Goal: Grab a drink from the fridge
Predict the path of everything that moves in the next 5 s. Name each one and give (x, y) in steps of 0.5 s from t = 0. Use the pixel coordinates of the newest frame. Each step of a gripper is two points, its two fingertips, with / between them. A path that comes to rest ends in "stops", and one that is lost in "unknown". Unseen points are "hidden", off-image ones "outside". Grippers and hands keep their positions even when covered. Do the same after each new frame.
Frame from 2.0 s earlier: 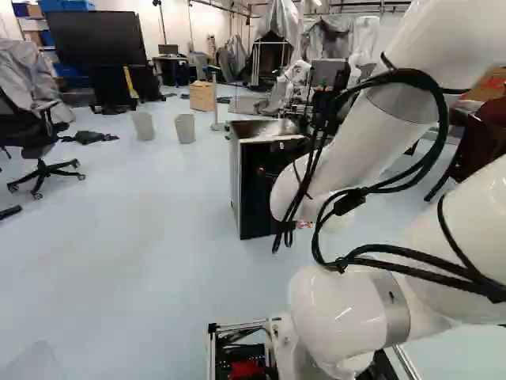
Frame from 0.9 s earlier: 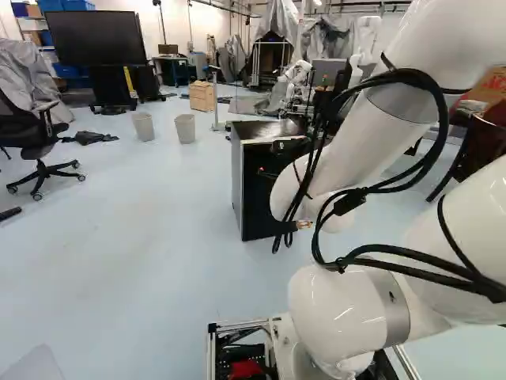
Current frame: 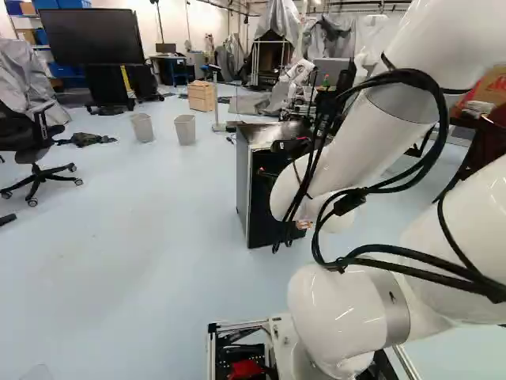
black mini fridge door: (282, 195) (287, 198) (291, 201) stops
dark wooden chair: (482, 165) (487, 170) (490, 173) (491, 173) (492, 174) hidden hidden hidden hidden (492, 174) (492, 174)
robot's right gripper: (262, 170)/(296, 169) (262, 170)/(296, 169) (262, 170)/(296, 169) (262, 170)/(296, 169) (260, 170)/(294, 169) (253, 165)/(287, 165) (248, 155)/(281, 157) (245, 147)/(279, 152) (243, 148)/(275, 155) (241, 156)/(273, 164) (245, 162)/(276, 171)

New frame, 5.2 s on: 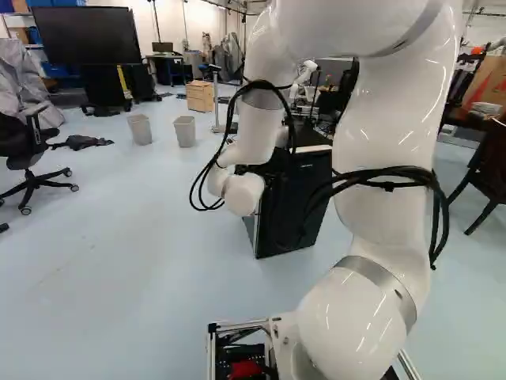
black mini fridge door: (293, 203) (293, 203) (293, 203) (293, 203) (293, 203) (293, 203) (293, 203) (293, 203) (293, 203) (297, 208) (302, 215)
robot's right gripper: (249, 164)/(279, 173) (254, 166)/(283, 177) (254, 167)/(282, 178) (252, 164)/(279, 175) (254, 161)/(279, 173) (257, 161)/(282, 173) (260, 160)/(285, 173) (263, 160)/(288, 173) (267, 160)/(292, 173) (273, 164)/(299, 177) (279, 169)/(307, 182)

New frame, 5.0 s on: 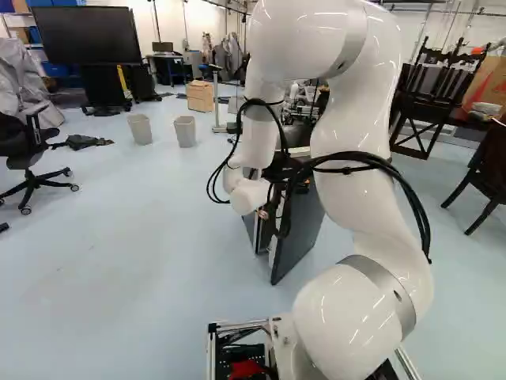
black mini fridge door: (302, 215) (303, 215) (304, 216) (311, 220) (318, 222) (327, 224) (337, 226) (346, 226) (355, 226) (363, 224) (366, 223)
robot's right gripper: (279, 169)/(307, 182) (286, 175)/(317, 189) (295, 182)/(327, 195) (305, 189)/(340, 202) (318, 193)/(356, 208) (333, 194)/(372, 212) (348, 195)/(387, 217) (363, 196)/(401, 221) (379, 197)/(415, 223) (394, 196)/(428, 224) (408, 195)/(439, 224)

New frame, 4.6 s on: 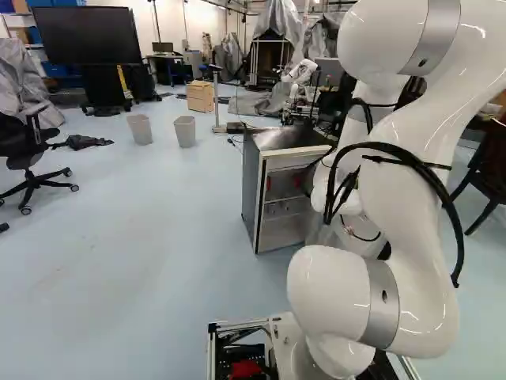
robot's right gripper: (397, 196)/(430, 224) (411, 195)/(441, 224) (420, 195)/(449, 225) (400, 192)/(435, 219) (374, 192)/(411, 214) (347, 193)/(384, 210) (325, 189)/(361, 199) (309, 182)/(342, 187) (298, 180)/(328, 183) (298, 183)/(326, 186) (294, 189)/(321, 191)

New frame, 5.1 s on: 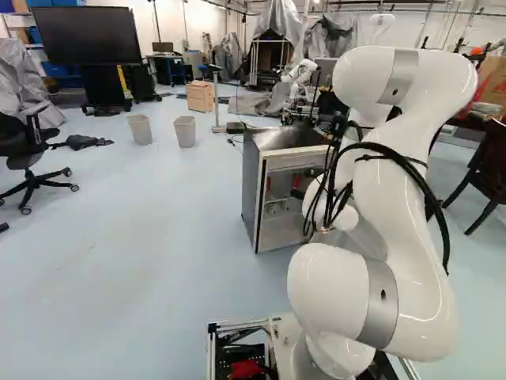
robot's right gripper: (294, 190)/(320, 192) (291, 192)/(316, 194) (288, 192)/(313, 194) (286, 192)/(310, 193) (284, 193)/(307, 194) (282, 190)/(305, 190) (281, 187)/(302, 187) (280, 183)/(301, 183) (282, 181)/(303, 181) stops

